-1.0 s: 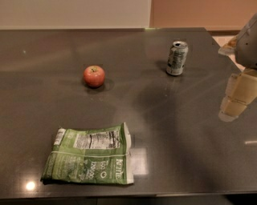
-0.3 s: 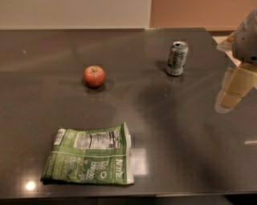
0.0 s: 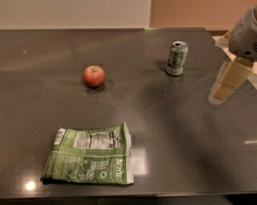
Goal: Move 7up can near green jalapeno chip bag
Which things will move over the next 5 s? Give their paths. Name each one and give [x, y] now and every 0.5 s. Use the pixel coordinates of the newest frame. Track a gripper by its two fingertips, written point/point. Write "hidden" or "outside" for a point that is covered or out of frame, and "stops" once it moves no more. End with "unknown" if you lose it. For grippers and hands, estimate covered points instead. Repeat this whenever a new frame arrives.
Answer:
robot gripper: [213, 101]/[216, 44] [203, 89]/[213, 39] [193, 80]/[208, 37] [184, 75]/[203, 37] [179, 70]/[200, 38] [177, 68]/[198, 40] [175, 66]/[196, 41] [174, 65]/[194, 41] [172, 64]/[192, 41] [172, 64]/[189, 42] [173, 61]/[183, 46]

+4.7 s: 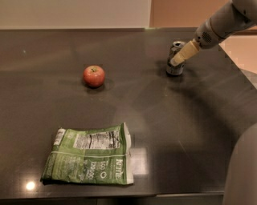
silver and green 7up can: [177, 58] [177, 58] [175, 56] [172, 55] [166, 58] [158, 65] [152, 76] [145, 87] [141, 95] [139, 101] [136, 108]
robot gripper: [172, 63]/[187, 43] [174, 59]/[181, 48] [173, 57]/[178, 48] [171, 56]/[175, 47] [165, 60]/[169, 50] [158, 68]/[162, 57] [152, 79]/[156, 67] [147, 91]/[149, 77] [143, 99]/[145, 84] [140, 106]/[143, 90] [138, 113]/[140, 97]

